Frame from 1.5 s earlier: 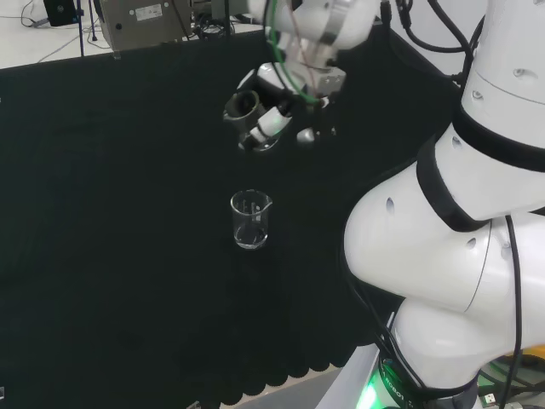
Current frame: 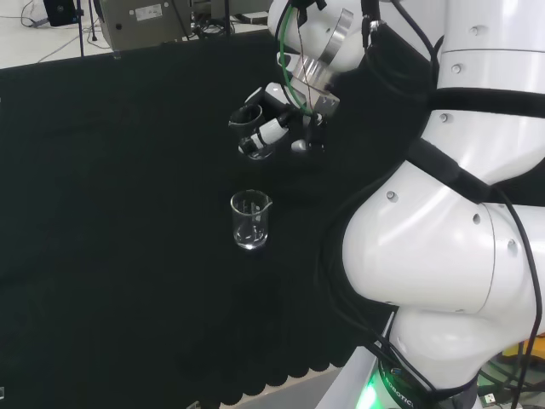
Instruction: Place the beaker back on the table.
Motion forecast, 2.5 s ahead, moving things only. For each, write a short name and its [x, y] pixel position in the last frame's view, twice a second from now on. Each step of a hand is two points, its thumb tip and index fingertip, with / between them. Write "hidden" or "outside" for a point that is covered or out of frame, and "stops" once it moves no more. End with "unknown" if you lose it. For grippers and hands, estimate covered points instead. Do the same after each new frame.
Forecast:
five-fingered robot hand: [243, 149]/[239, 116] [243, 158]/[238, 126] [244, 152]/[237, 119] [246, 147]/[236, 112] [251, 145]/[241, 109] [257, 115]/[248, 77]

